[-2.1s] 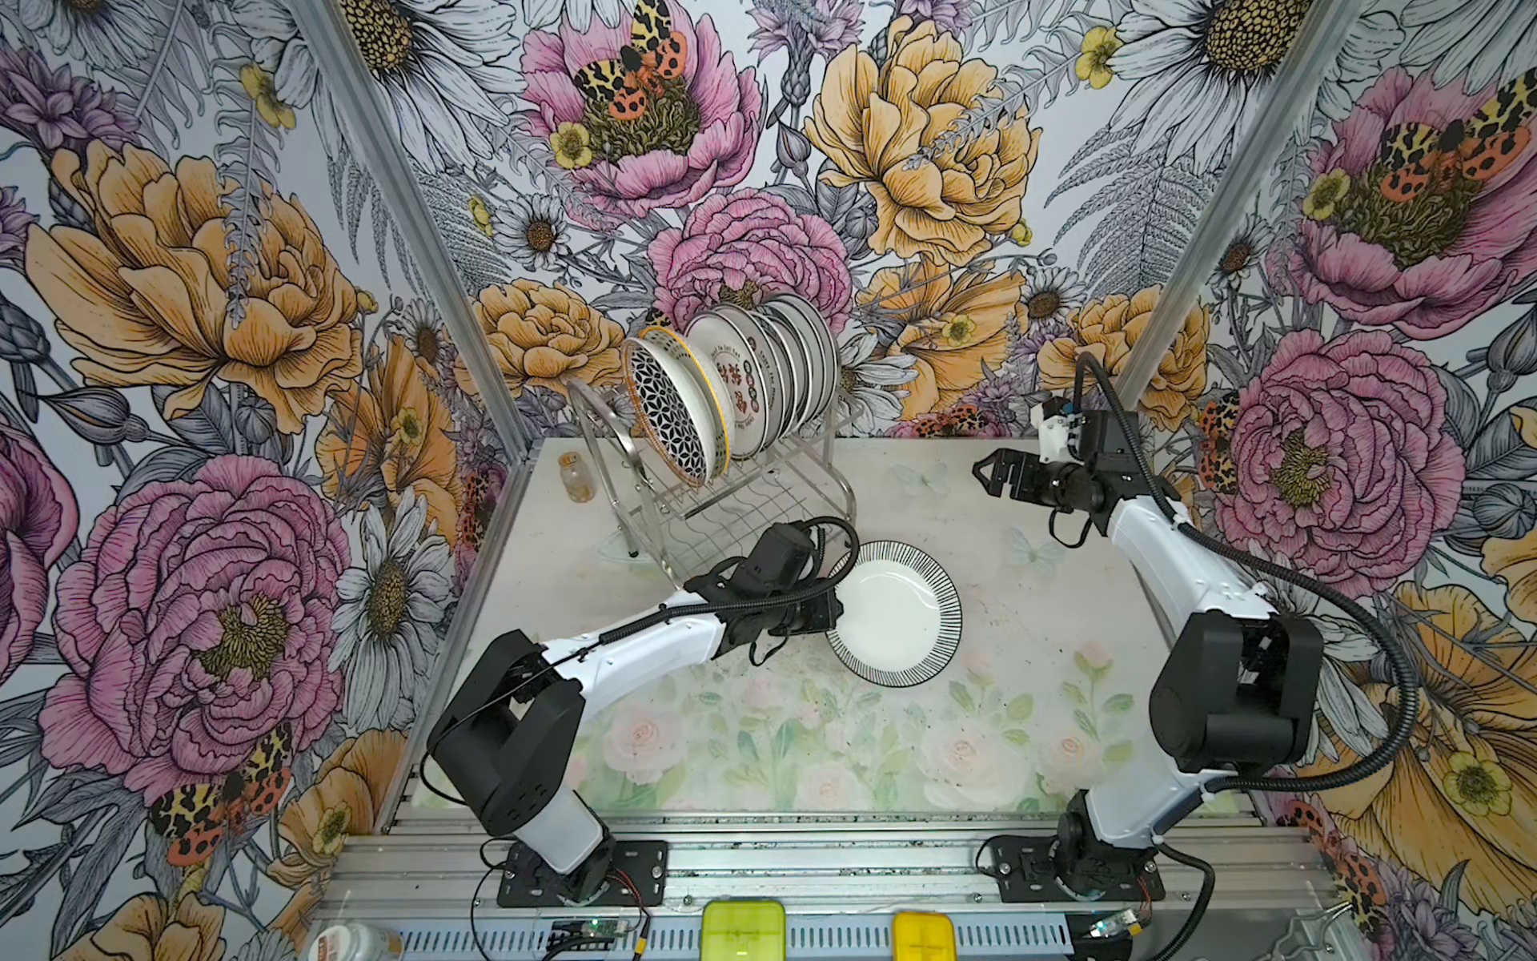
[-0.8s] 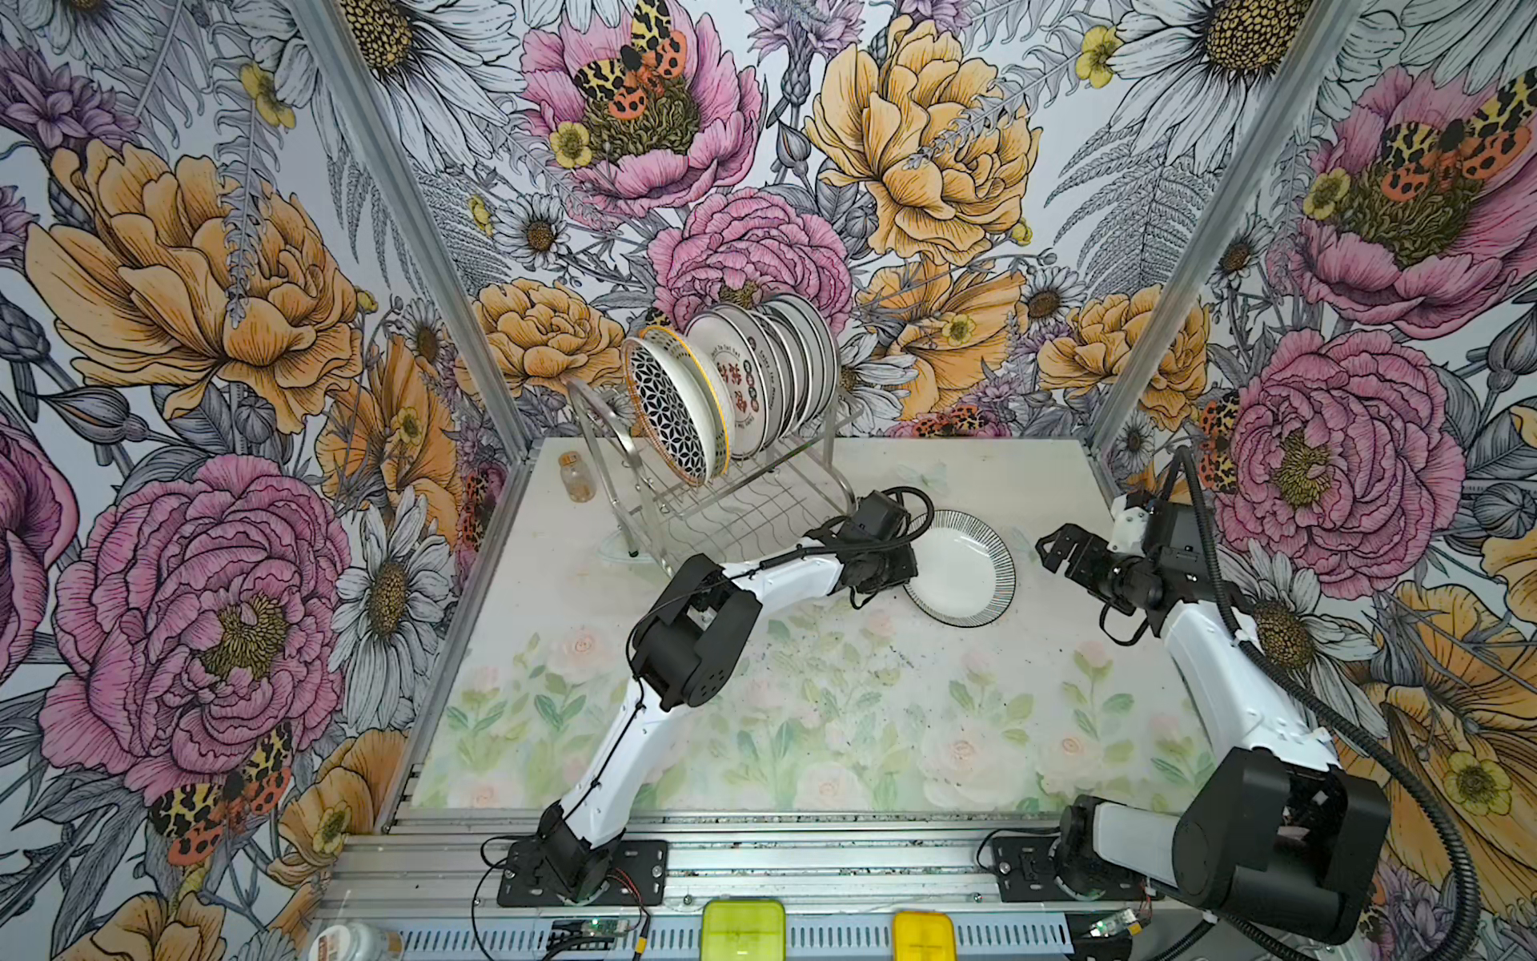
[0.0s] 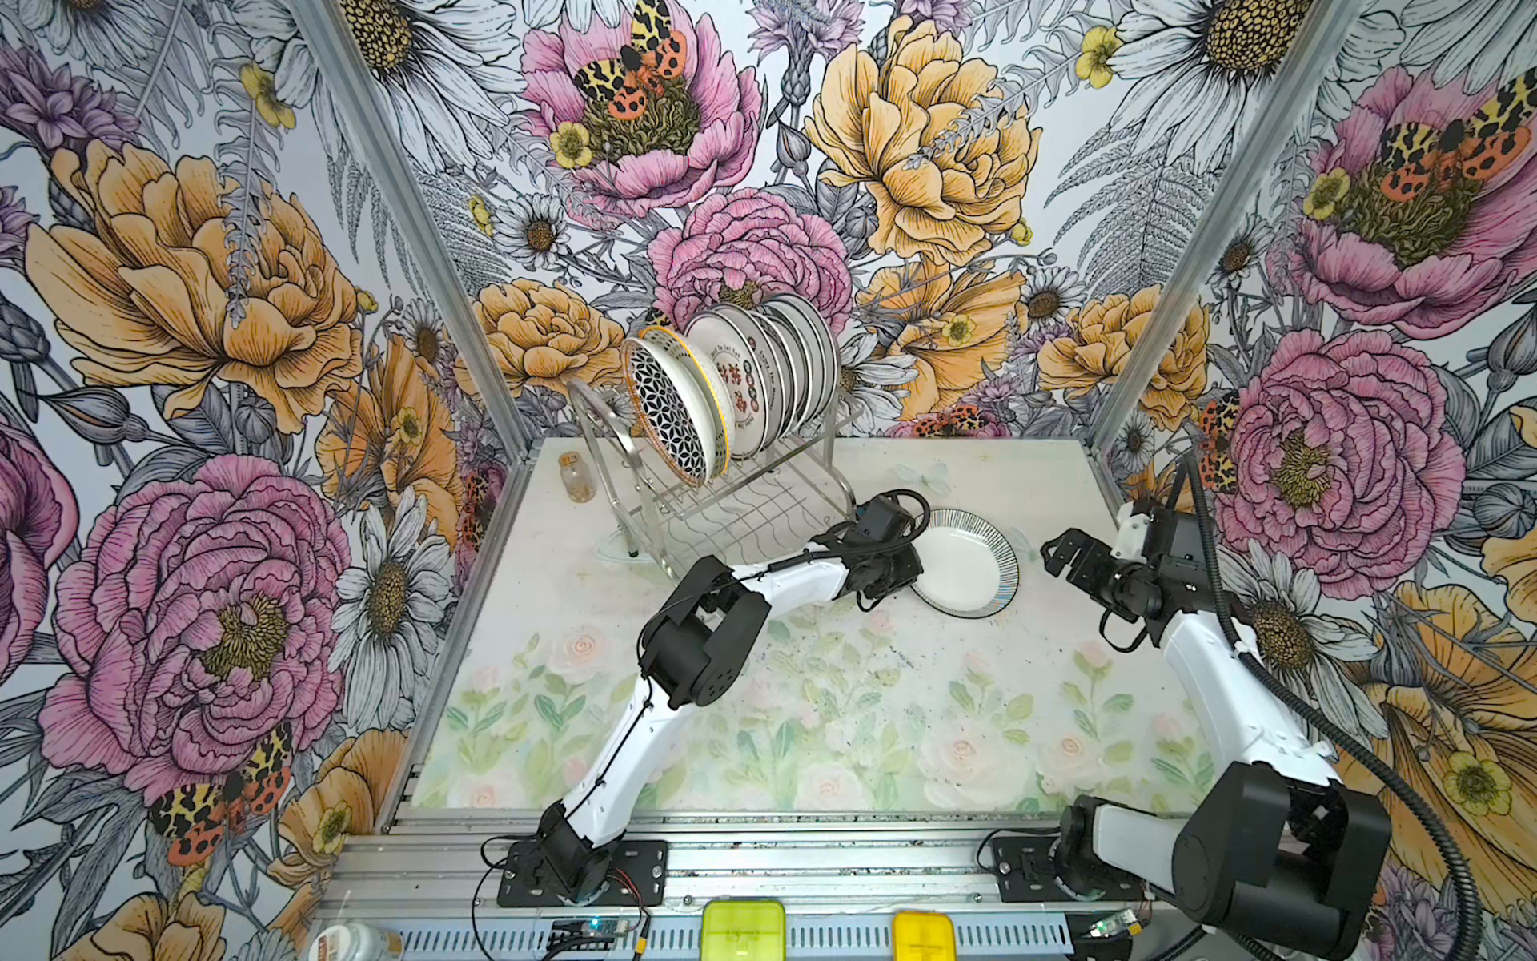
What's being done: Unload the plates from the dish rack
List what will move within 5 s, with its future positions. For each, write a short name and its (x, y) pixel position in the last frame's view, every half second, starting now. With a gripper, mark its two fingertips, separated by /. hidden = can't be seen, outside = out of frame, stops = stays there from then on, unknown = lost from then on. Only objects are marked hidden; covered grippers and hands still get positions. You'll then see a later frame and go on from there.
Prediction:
left gripper: (922, 565)/(917, 574) (922, 569)/(915, 581) (905, 577)/(896, 593) (859, 583)/(854, 607) (784, 606)/(781, 635) (701, 634)/(701, 665) (687, 633)/(687, 664) stops
right gripper: (1040, 548)/(1054, 572) (1042, 553)/(1054, 577) (1042, 553)/(1045, 579) (880, 519)/(903, 559) (778, 506)/(806, 554) (692, 500)/(721, 553) (664, 486)/(691, 539) (658, 466)/(684, 524) (670, 459)/(692, 505) (670, 452)/(687, 493) (675, 452)/(687, 473)

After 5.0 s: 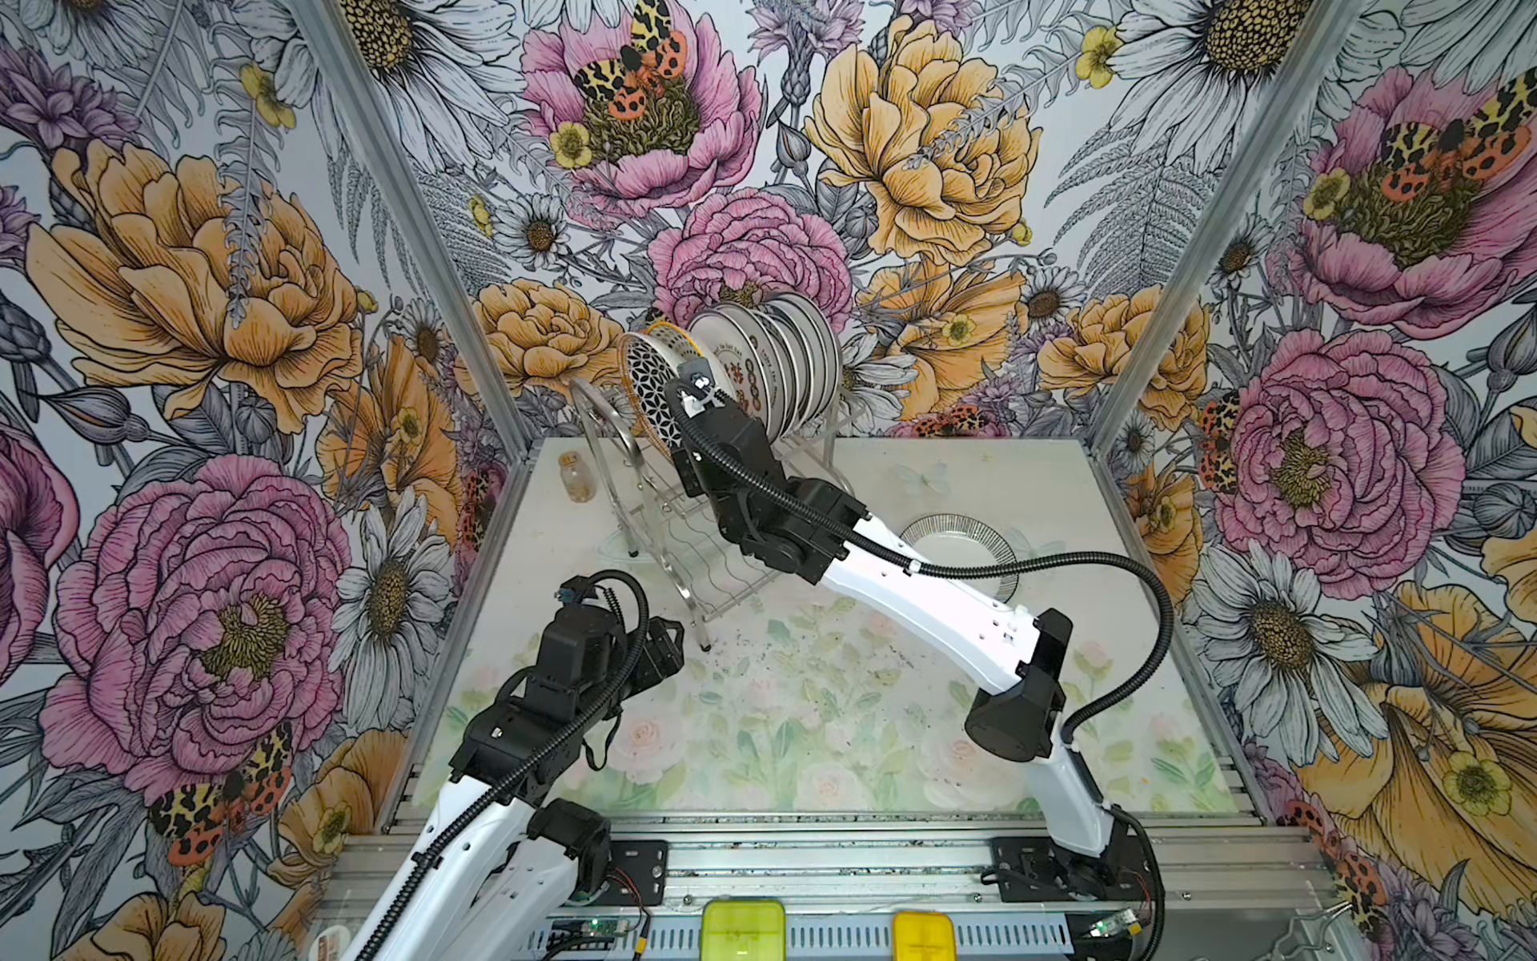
black patterned plate with orange rim: (665, 404) (662, 401) (659, 399) (649, 396) (638, 392) (644, 382) (675, 364) (706, 346) (818, 378) (950, 446) (937, 525)
left gripper: (682, 629)/(682, 661) (682, 628)/(682, 660) (682, 627)/(682, 659) (681, 625)/(681, 656) (680, 622)/(680, 653) (682, 617)/(682, 648) (689, 609)/(689, 641) (696, 601)/(696, 635) (732, 590)/(729, 625) (786, 578)/(777, 615) (825, 576)/(809, 617)
right gripper: (675, 452)/(687, 473) (678, 447)/(689, 463) (681, 443)/(691, 454) (680, 435)/(690, 444) (677, 426)/(688, 435) (690, 415)/(702, 424) (729, 402)/(741, 410) (768, 390)/(780, 395) (869, 438)/(880, 444) (988, 521)/(998, 529) (995, 574)/(1001, 584)

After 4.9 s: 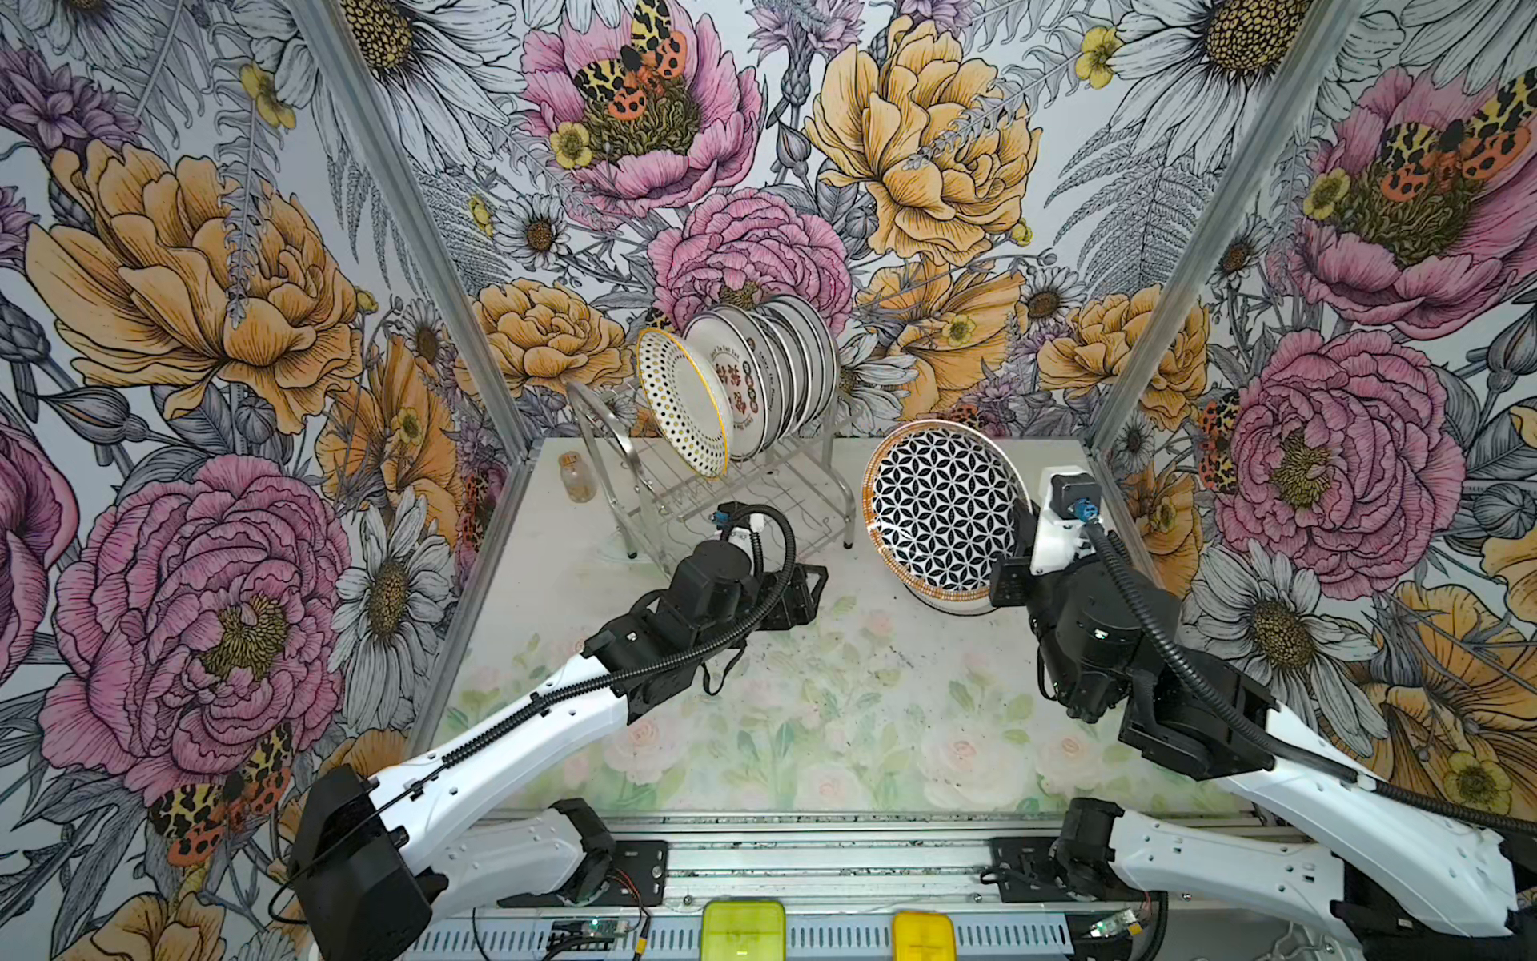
black patterned plate with orange rim: (946, 509) (898, 586) (867, 598) (856, 595) (877, 588) (914, 579) (946, 570) (955, 559) stops
left gripper: (826, 572)/(812, 613) (821, 591)/(797, 634) (831, 598)/(804, 634) (808, 595)/(795, 613) (826, 583)/(820, 594) (866, 567)/(862, 578) (901, 554)/(898, 563) (914, 548)/(912, 557) stops
right gripper: (1004, 567)/(1011, 577) (958, 603)/(963, 615) (932, 598)/(937, 615) (921, 593)/(928, 619) (945, 578)/(956, 593) (986, 559)/(1004, 552) (1022, 543)/(1046, 519) (1040, 545)/(1066, 517) stops

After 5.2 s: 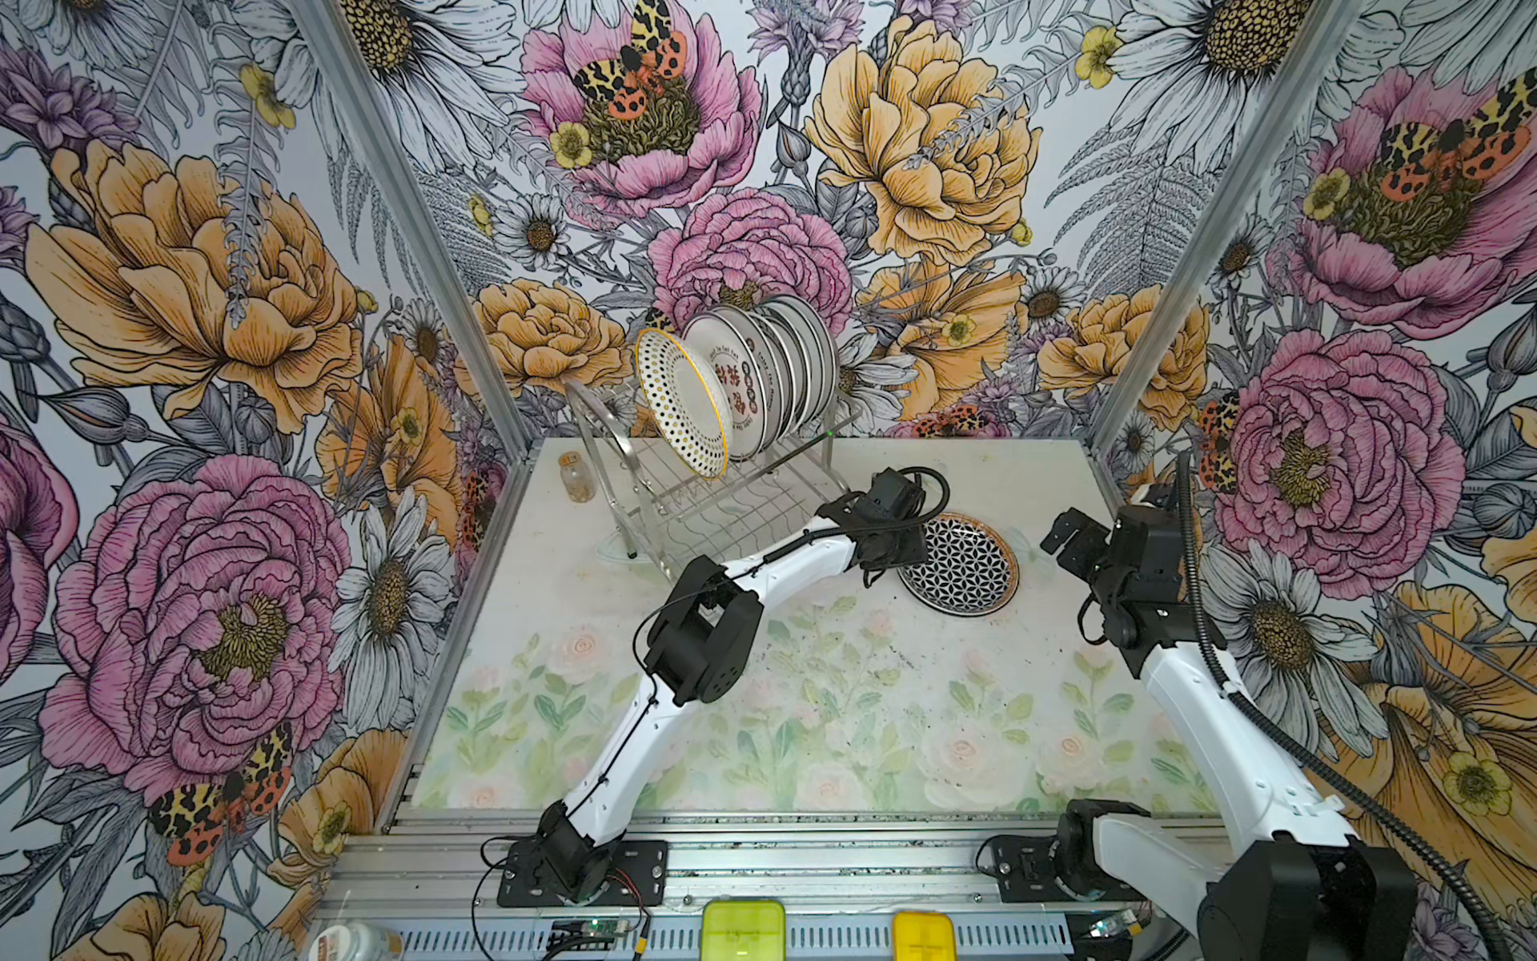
left gripper: (927, 541)/(925, 560) (895, 539)/(892, 564) (839, 560)/(837, 588) (768, 590)/(768, 622) (731, 596)/(731, 630) (708, 594)/(709, 630) (686, 587)/(691, 623) (672, 584)/(680, 620) stops
right gripper: (1042, 545)/(1066, 512) (994, 493)/(1004, 508) (864, 451)/(877, 501) (717, 430)/(740, 482) (692, 430)/(714, 481) (695, 438)/(715, 484) (698, 438)/(713, 474) (702, 434)/(713, 455) (704, 431)/(713, 440) stops

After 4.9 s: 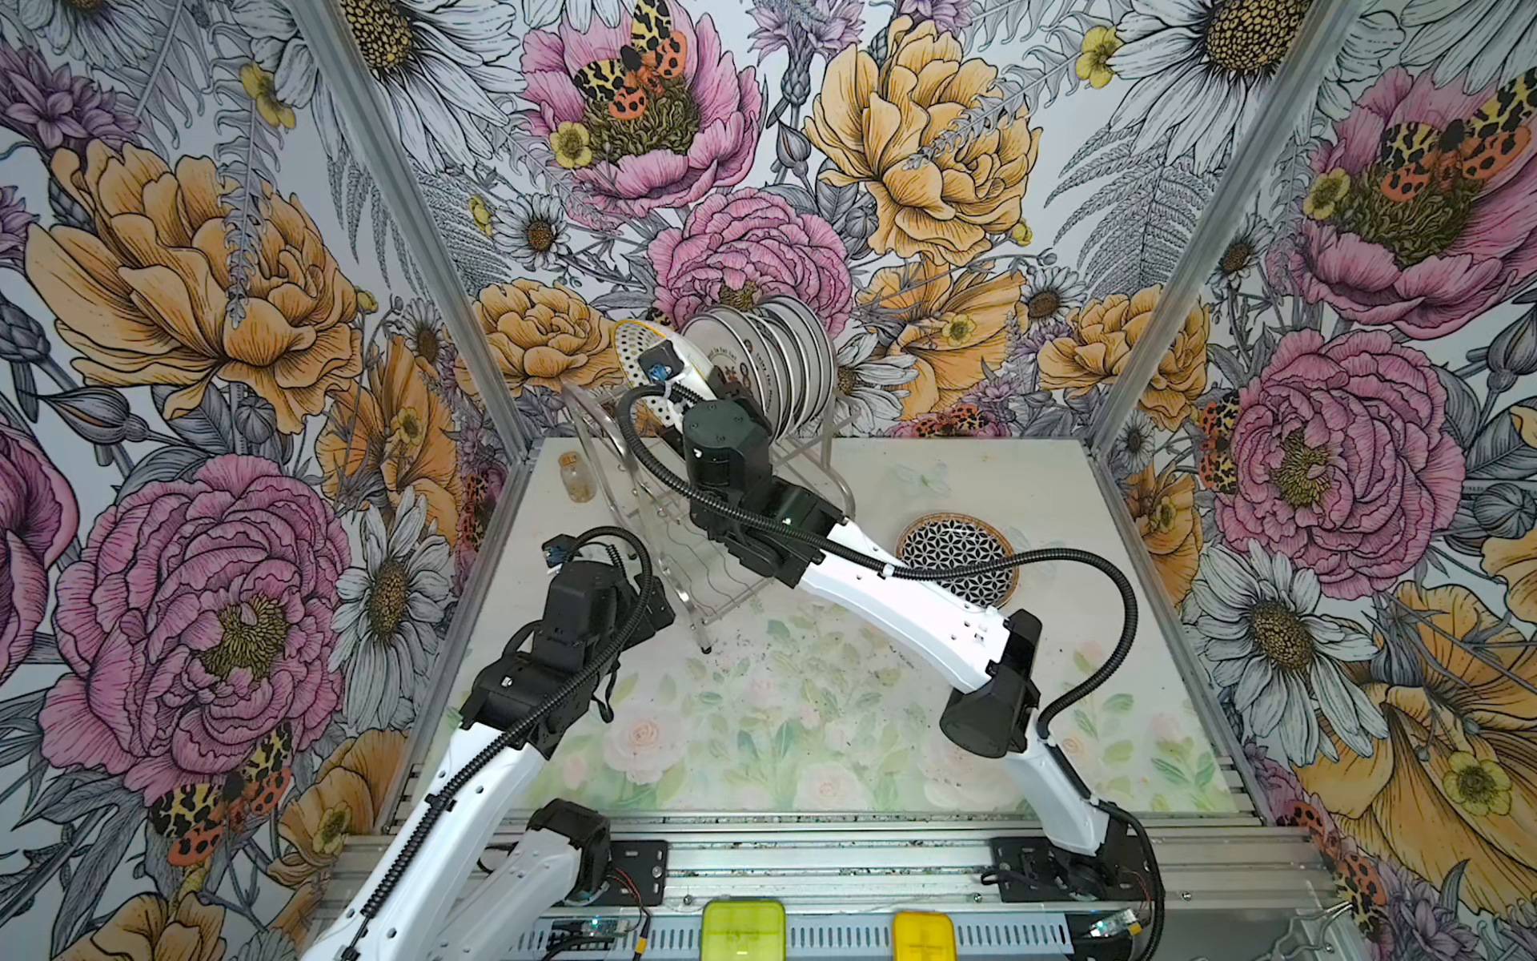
dotted white plate with yellow rim: (668, 387) (639, 389) (656, 358) (714, 359) (830, 420) (946, 482) (975, 527) (952, 551) stops
left gripper: (665, 584)/(672, 620) (668, 579)/(675, 615) (671, 570)/(678, 604) (701, 566)/(706, 600) (767, 562)/(765, 597) (833, 559)/(824, 594) (881, 557)/(862, 592) (896, 556)/(872, 584) (892, 551)/(874, 570) (889, 547)/(881, 558) (897, 544)/(891, 554)
right gripper: (704, 420)/(713, 430) (682, 418)/(692, 425) (706, 389)/(715, 396) (767, 394)/(776, 402) (878, 461)/(886, 470) (988, 528)/(996, 537) (1017, 569)/(1023, 579) (1000, 586)/(1005, 596) (995, 590)/(1002, 589) (992, 585)/(1005, 565) (992, 576)/(1008, 549)

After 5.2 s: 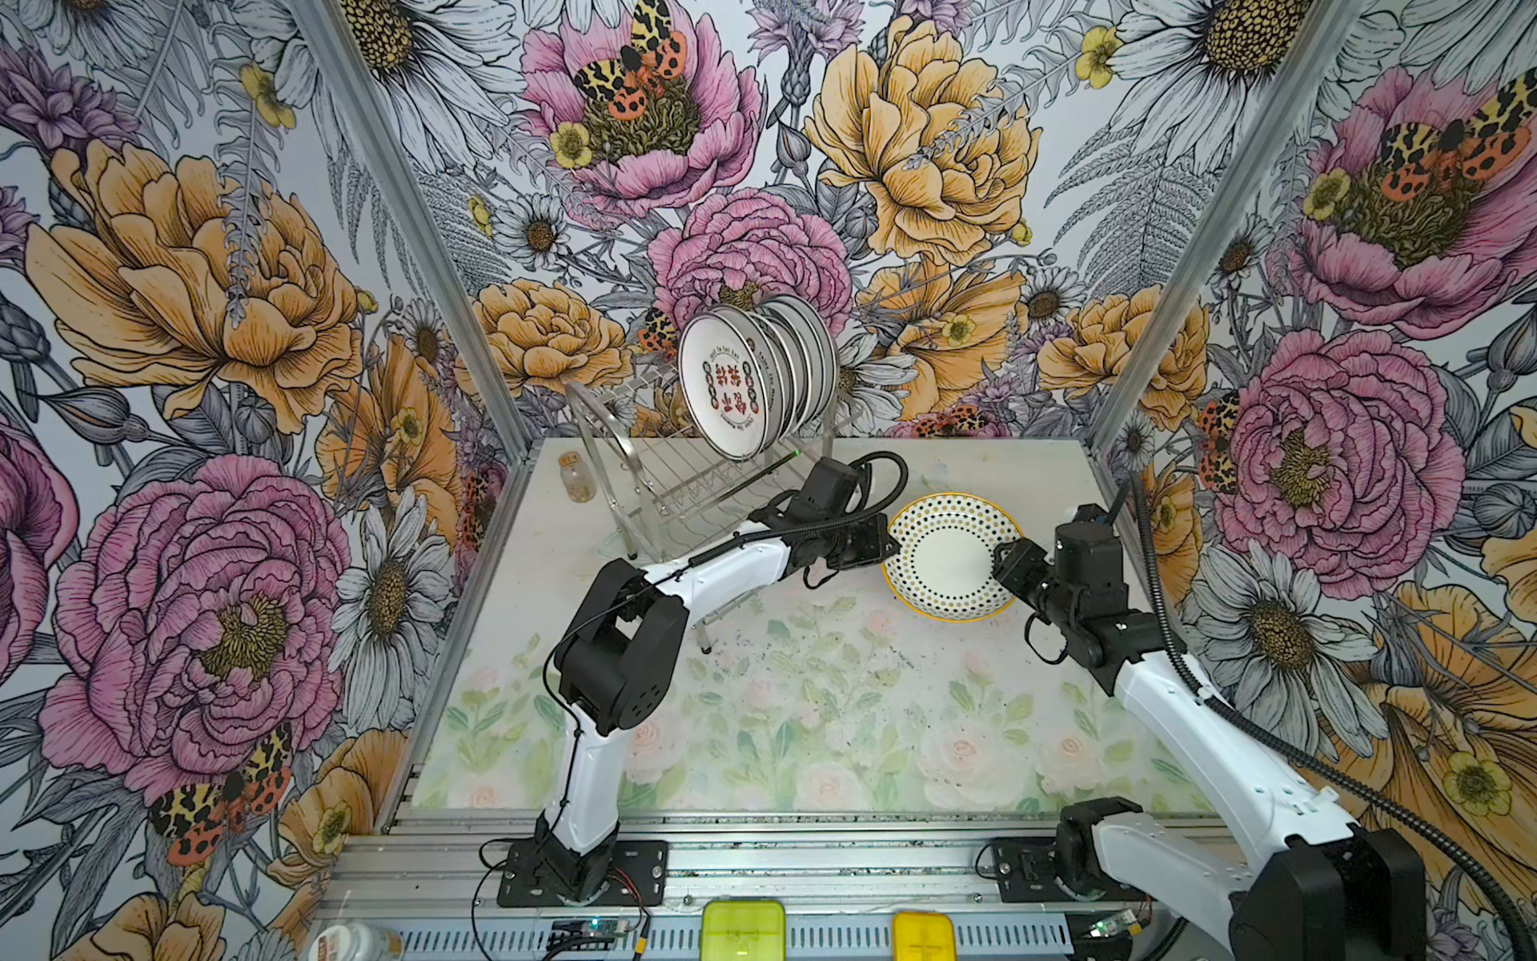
left gripper: (901, 543)/(896, 553) (901, 560)/(898, 569) (917, 531)/(915, 541) (913, 538)/(908, 550) (911, 524)/(908, 545) (905, 508)/(902, 538) (855, 534)/(852, 568) (789, 579)/(788, 613) (743, 604)/(743, 639) (721, 604)/(721, 642) (714, 601)/(714, 640)
right gripper: (992, 572)/(1009, 543) (1028, 572)/(1054, 543) (1033, 569)/(1059, 536) (1030, 551)/(1052, 515) (1015, 523)/(1027, 480) (981, 485)/(984, 434) (858, 438)/(845, 380) (741, 438)/(718, 378) (717, 436)/(700, 378) (731, 427)/(719, 377) (739, 432)/(728, 388)

